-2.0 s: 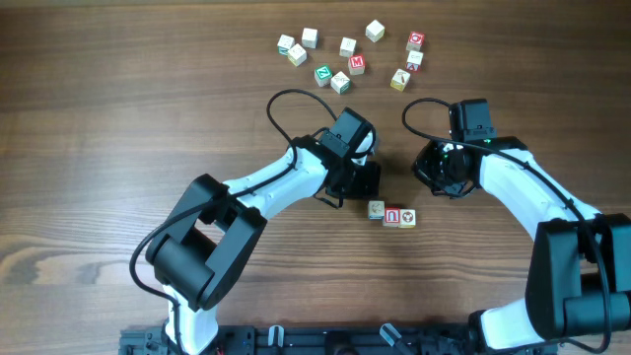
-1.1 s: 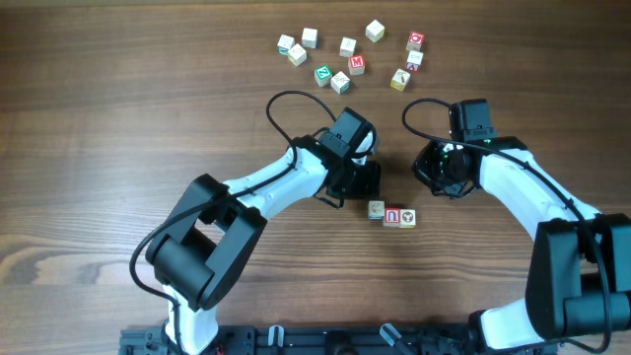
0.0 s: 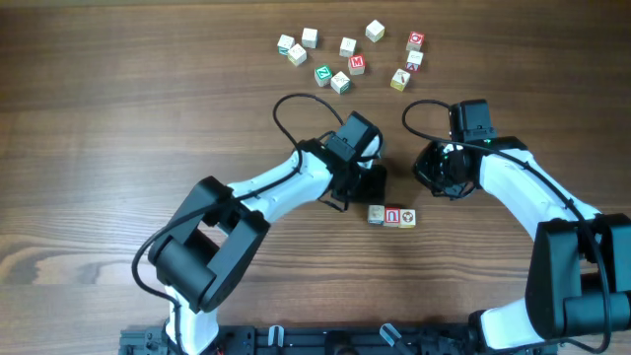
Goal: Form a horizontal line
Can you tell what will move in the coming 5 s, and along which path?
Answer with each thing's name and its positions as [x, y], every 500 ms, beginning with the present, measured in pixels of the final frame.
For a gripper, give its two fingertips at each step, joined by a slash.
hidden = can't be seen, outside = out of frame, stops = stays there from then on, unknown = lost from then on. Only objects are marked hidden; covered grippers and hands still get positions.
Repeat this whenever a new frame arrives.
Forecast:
robot's left gripper: [383, 197]/[383, 197] [337, 172]/[337, 172] [306, 162]/[306, 162] [306, 162]/[306, 162] [301, 167]/[309, 163] [303, 167]/[306, 165] [303, 169]/[304, 168] [309, 173]/[311, 172] stops
robot's right gripper: [418, 176]/[419, 177] [418, 174]/[419, 175] [391, 178]/[392, 178] [377, 179]/[385, 184] [373, 171]/[373, 171] [372, 176]/[372, 177] [374, 181]/[375, 182] [382, 191]/[383, 191] [380, 191]/[381, 191] [379, 194]/[380, 194] [378, 196]/[378, 196]

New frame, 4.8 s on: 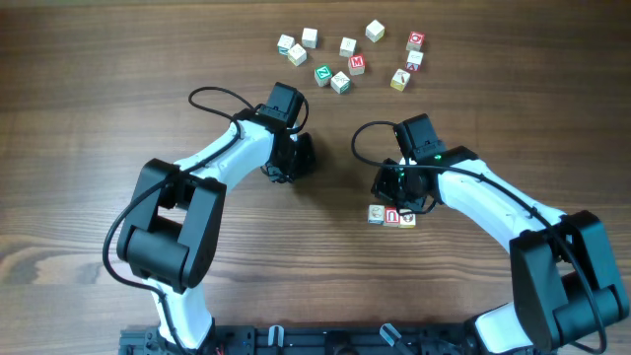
robot's left gripper: [308, 173]/[311, 171] [308, 173]/[311, 171] [308, 173]/[311, 171] [308, 173]/[311, 171] [308, 172]/[311, 172] [310, 175]/[310, 175] [333, 202]/[333, 202] [339, 204]/[340, 204] [350, 210]/[350, 210] [360, 218]/[360, 218] [361, 216]/[362, 216]
robot's right gripper: [378, 195]/[379, 195] [377, 197]/[377, 197] [377, 199]/[377, 200] [377, 201]/[377, 201] [375, 198]/[376, 198] [400, 182]/[401, 182] [430, 219]/[430, 219] [430, 219]/[431, 219] [432, 219]/[433, 219] [432, 219]/[432, 219] [425, 219]/[426, 219]

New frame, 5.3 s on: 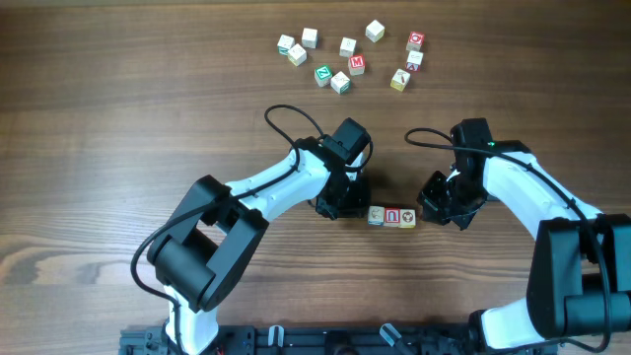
robot's left gripper: [362, 215]/[362, 215] [364, 215]/[364, 215] [366, 214]/[367, 214] [368, 213]/[368, 213] [369, 215]/[369, 215] [371, 215]/[373, 214] [371, 214]/[373, 214] [368, 215]/[368, 215] [363, 211]/[364, 211] [351, 207]/[351, 207] [338, 200]/[338, 200]

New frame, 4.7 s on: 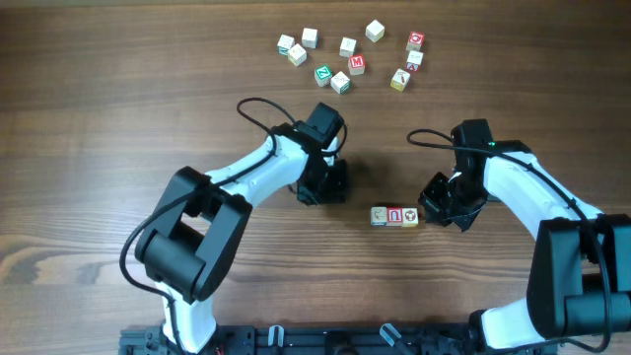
robot's left gripper: [343, 201]/[343, 201] [337, 200]/[337, 200] [337, 200]/[337, 200] [328, 194]/[328, 194] [327, 188]/[327, 188] [330, 188]/[331, 188] [330, 188]/[331, 188] [330, 188]/[330, 188] [330, 188]/[330, 188] [284, 148]/[284, 148] [206, 173]/[206, 173]
robot's right gripper: [425, 219]/[425, 220] [421, 219]/[421, 219] [423, 216]/[423, 217] [431, 234]/[431, 234] [429, 235]/[430, 235] [426, 222]/[426, 223] [419, 222]/[420, 222] [418, 222]/[418, 222] [424, 216]/[424, 216] [442, 175]/[443, 175] [466, 124]/[471, 127]

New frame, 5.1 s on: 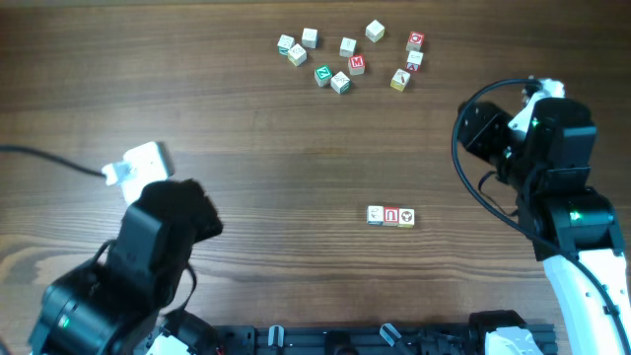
robot's left gripper: [190, 183]/[190, 183] [143, 206]/[203, 181] [144, 207]/[204, 182] [144, 207]/[204, 182] [145, 207]/[204, 182] [145, 207]/[204, 182] [145, 207]/[204, 182] [145, 207]/[204, 182] [126, 216]/[184, 186] [115, 254]/[151, 221] [140, 200]/[181, 180]
robot's right gripper: [463, 104]/[485, 118] [468, 31]/[521, 42] [454, 72]/[509, 75] [448, 120]/[501, 124] [458, 147]/[513, 144] [470, 172]/[524, 170] [459, 180]/[508, 181] stops

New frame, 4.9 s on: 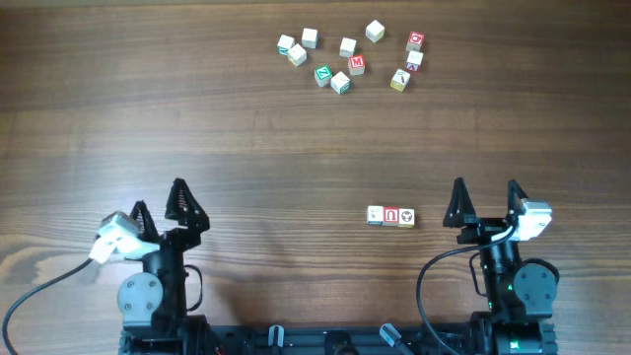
robot's left gripper: [140, 203]/[177, 181] [150, 196]/[197, 183] [157, 193]/[207, 186] stops

